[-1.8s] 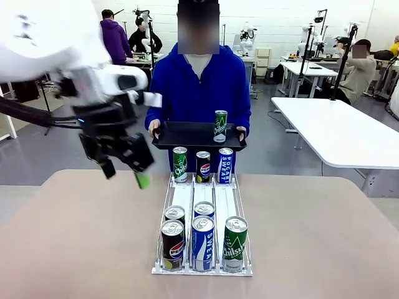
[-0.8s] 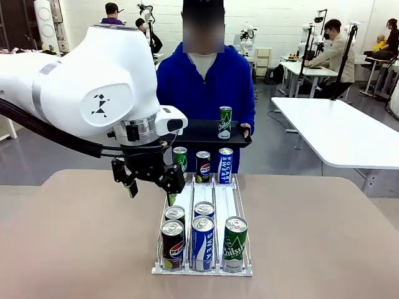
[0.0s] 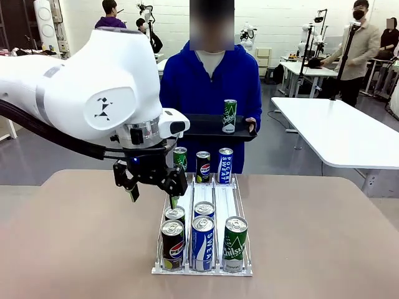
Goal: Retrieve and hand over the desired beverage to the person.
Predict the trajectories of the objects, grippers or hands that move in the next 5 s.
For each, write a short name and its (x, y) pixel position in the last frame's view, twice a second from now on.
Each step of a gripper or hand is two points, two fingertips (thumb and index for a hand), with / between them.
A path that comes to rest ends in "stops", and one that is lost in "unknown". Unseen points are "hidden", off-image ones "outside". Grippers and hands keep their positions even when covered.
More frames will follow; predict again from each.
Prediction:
black Pepsi can: (173, 245) (173, 245) (173, 245) (173, 245) (173, 245) (172, 245) (171, 244) (174, 234) (185, 208) (195, 183) (206, 157)
black Pepsi can: (175, 229) (175, 229) (175, 229) (175, 229) (175, 229) (175, 229) (175, 230) (173, 244) stops
green Chilsung cider can: (229, 116) (230, 117) (230, 117) (230, 118) (230, 118) (230, 118) (231, 118) (232, 114) (234, 114) (236, 114) (239, 115)
hand on the left: outside (168, 115)/(167, 123) outside outside outside outside outside outside outside outside (163, 119)/(158, 126)
hand on the right: (246, 120)/(250, 130) (247, 120)/(251, 131) (247, 120)/(251, 131) (247, 121)/(251, 132) (247, 121)/(251, 132) (247, 121)/(251, 132) (249, 121)/(252, 132) (249, 118)/(253, 129) (253, 118)/(257, 130) (256, 118)/(260, 130) (259, 118)/(264, 131)
robot's left gripper: (173, 205)/(138, 198) (178, 218)/(142, 217) (186, 225)/(150, 224) (187, 229)/(152, 228) (187, 233)/(151, 231) (176, 233)/(164, 232) (177, 232)/(167, 232) (185, 227)/(163, 225) (197, 163)/(169, 158) (219, 141)/(192, 137) (220, 142)/(194, 139)

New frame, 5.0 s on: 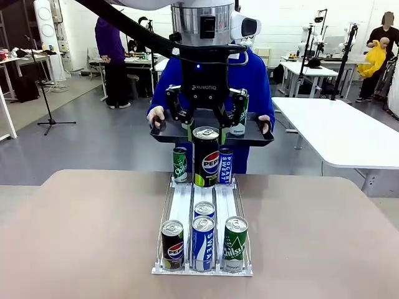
black Pepsi can: (206, 157) (206, 157) (206, 158) (204, 157) (172, 130) (165, 137) (163, 145) (165, 147) (167, 147) (172, 141) (192, 127)
black serving tray: (211, 129) (204, 152) (202, 161) (201, 162) (201, 163) (202, 162) (202, 161) (202, 161) (202, 159) (206, 152) (217, 136)
green Chilsung cider can: (239, 115) (235, 137) (234, 146) (234, 148) (234, 148) (235, 147) (236, 146) (235, 146) (235, 144) (238, 138) (248, 122)
hand on the left: (163, 119)/(158, 126) (149, 139)/(144, 148) (145, 149)/(141, 158) (145, 151)/(140, 159) (145, 149)/(140, 159) (146, 148)/(141, 157) (146, 146)/(142, 155) (146, 147)/(142, 155) (147, 146)/(143, 154) (148, 142)/(145, 150) outside
hand on the right: (259, 118)/(264, 131) (258, 138)/(263, 153) (256, 143)/(261, 157) (255, 144)/(260, 158) (255, 145)/(261, 159) (257, 146)/(263, 159) (257, 146)/(262, 159) (257, 145)/(262, 158) (257, 143)/(262, 157) (258, 137)/(263, 150) (260, 122)/(266, 133)
robot's left gripper: (220, 142)/(194, 139) (220, 142)/(194, 139) (220, 142)/(194, 139) (220, 143)/(194, 140) (185, 115)/(162, 116) (170, 123)/(149, 123) (173, 131)/(153, 131) (175, 134)/(156, 133) (179, 134)/(153, 133) (182, 130)/(151, 129) (177, 136)/(141, 127)

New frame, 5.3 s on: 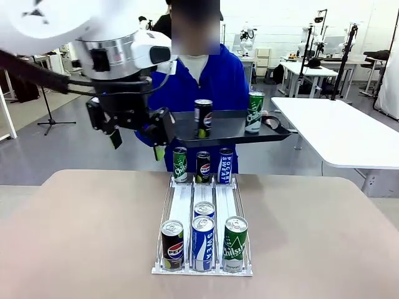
black Pepsi can: (203, 119) (242, 117) (281, 116) (313, 118) (335, 126) (356, 133) (367, 136) stops
black serving tray: (224, 126) (251, 123) (277, 120) (301, 121) (320, 128) (339, 135) (349, 138) stops
green Chilsung cider can: (254, 112) (273, 108) (292, 104) (307, 105) (316, 112) (334, 118) (345, 122) stops
hand on the left: outside outside outside (288, 107)/(293, 111) (295, 112)/(298, 116) (311, 116)/(312, 121) (322, 121)/(324, 125) stops
hand on the right: (262, 113)/(268, 123) (272, 120)/(273, 127) (282, 126)/(278, 131) (300, 132)/(293, 137) (329, 139)/(324, 145) (353, 149)/(348, 156) (364, 153)/(360, 158) stops
robot's left gripper: (159, 156)/(121, 146) (155, 160)/(116, 150) (156, 160)/(117, 150) (135, 136)/(103, 134) (70, 126)/(52, 131) (42, 108)/(27, 118) (53, 99)/(39, 112) stops

